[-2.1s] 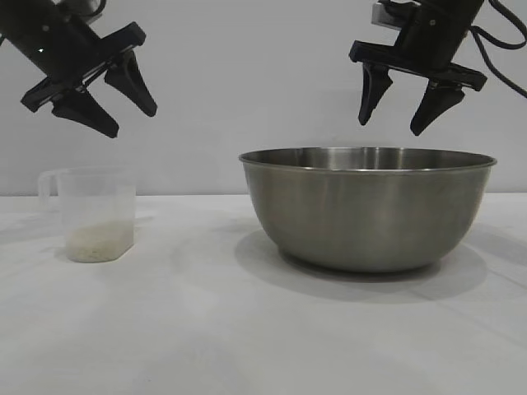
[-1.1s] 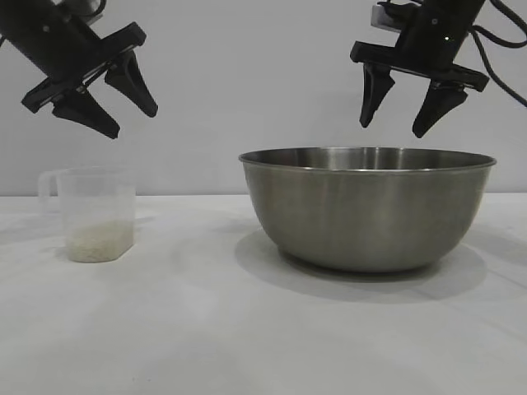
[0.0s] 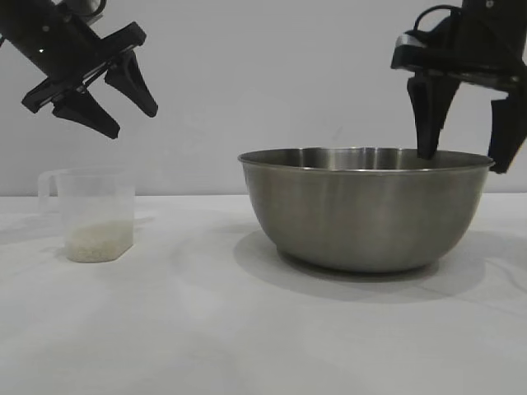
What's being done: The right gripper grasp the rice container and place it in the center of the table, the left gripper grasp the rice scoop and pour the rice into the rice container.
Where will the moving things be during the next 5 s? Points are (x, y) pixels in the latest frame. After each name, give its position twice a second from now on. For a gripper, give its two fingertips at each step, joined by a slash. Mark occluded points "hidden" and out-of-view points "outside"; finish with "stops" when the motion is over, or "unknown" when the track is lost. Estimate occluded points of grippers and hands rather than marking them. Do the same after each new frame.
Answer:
stainless steel bowl: (368, 208) (338, 202) (291, 181) (272, 200) (271, 211) stops
right gripper: (426, 157)/(497, 171) (429, 177)/(453, 181) (390, 179)/(400, 183) (349, 181)/(387, 193) (361, 144)/(421, 160) (423, 80)/(482, 94) outside outside outside outside outside

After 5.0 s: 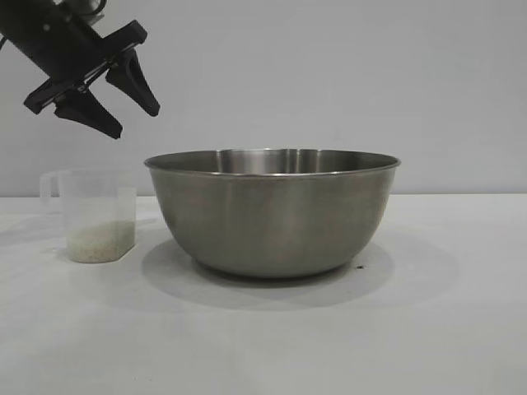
left gripper: (118, 136)/(156, 114) (100, 99)/(138, 81) (83, 62)/(120, 48) outside outside outside outside outside outside outside (57, 191)/(31, 175)

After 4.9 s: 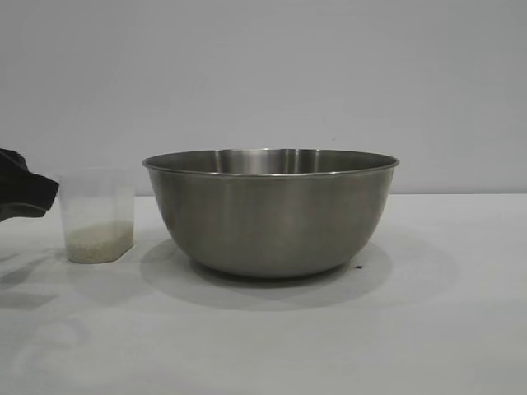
clear plastic measuring cup: (95, 213) (100, 213) (106, 213) (120, 193) (142, 147) (165, 101) (185, 79) (200, 92) (215, 105) (222, 106) (224, 104)
left gripper: (54, 191)/(28, 174) (71, 193)/(47, 178) (88, 194)/(65, 181) (106, 175)/(89, 162) (126, 128)/(118, 115) (146, 82)/(147, 68) (173, 56)/(180, 41) (212, 59)/(217, 46) (250, 62)/(254, 50) (261, 67)/(267, 54) (266, 71)/(272, 59)

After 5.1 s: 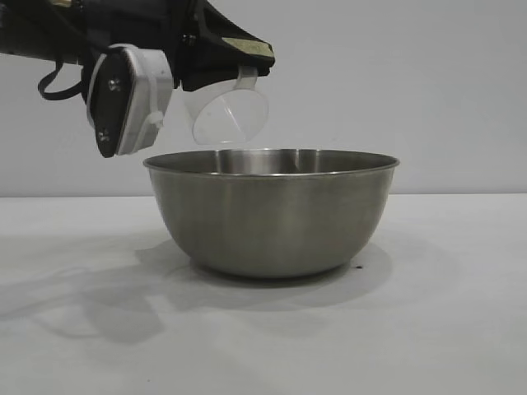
clear plastic measuring cup: (224, 104) (210, 95) (187, 83) (117, 70) (63, 127) (85, 182) (98, 205) stops
left gripper: (267, 72)/(273, 59) (243, 57)/(246, 46) (175, 56)/(180, 44) (137, 59)/(118, 49) (82, 102)/(62, 92) (93, 165)/(70, 153) (92, 203)/(68, 183) (60, 195)/(46, 169) (29, 170)/(30, 148) outside outside

